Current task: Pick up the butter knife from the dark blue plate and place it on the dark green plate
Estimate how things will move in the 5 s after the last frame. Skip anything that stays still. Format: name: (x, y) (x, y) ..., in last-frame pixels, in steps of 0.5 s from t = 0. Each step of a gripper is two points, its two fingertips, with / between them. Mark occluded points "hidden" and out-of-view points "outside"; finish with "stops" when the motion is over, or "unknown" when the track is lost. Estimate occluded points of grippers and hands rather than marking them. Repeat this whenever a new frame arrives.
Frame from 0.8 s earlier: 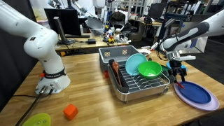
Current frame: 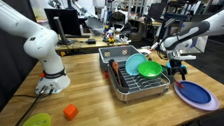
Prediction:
gripper: (184, 80)/(174, 82) (187, 80)/(178, 78) (194, 85)/(185, 83) (201, 87)/(191, 84) stops

